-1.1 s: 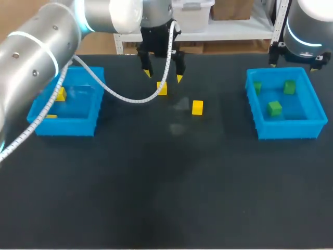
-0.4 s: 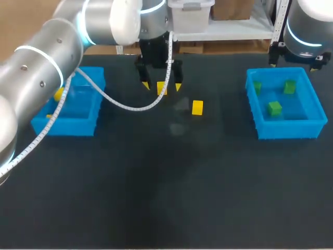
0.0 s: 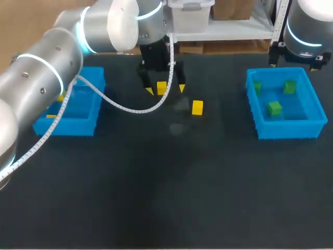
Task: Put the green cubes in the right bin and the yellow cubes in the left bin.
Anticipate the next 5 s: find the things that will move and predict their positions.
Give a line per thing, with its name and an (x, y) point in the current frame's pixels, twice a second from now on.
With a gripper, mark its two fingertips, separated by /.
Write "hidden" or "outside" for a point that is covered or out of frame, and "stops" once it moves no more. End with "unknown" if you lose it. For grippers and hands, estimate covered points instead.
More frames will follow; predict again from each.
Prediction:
yellow cube: (162, 88) (162, 88) (162, 88) (168, 90) (135, 85) (92, 80) (64, 86) (62, 100) (61, 111) stops
robot's left gripper: (153, 94)/(179, 91) (152, 94)/(177, 92) (155, 92)/(181, 90) (162, 93)/(171, 93) (156, 69)/(165, 71) (92, 60)/(103, 60) (56, 86)/(73, 86) (104, 71)/(134, 74) (164, 87)/(190, 93) (185, 103)/(210, 111) (184, 106)/(209, 114)

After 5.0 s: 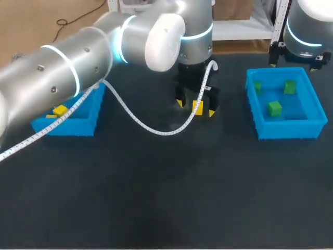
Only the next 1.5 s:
yellow cube: (197, 108) (170, 88) (144, 69) (117, 49)
robot's left gripper: (184, 106)/(209, 114) (189, 108)/(205, 113) (184, 80)/(193, 83) (111, 53)/(122, 54)

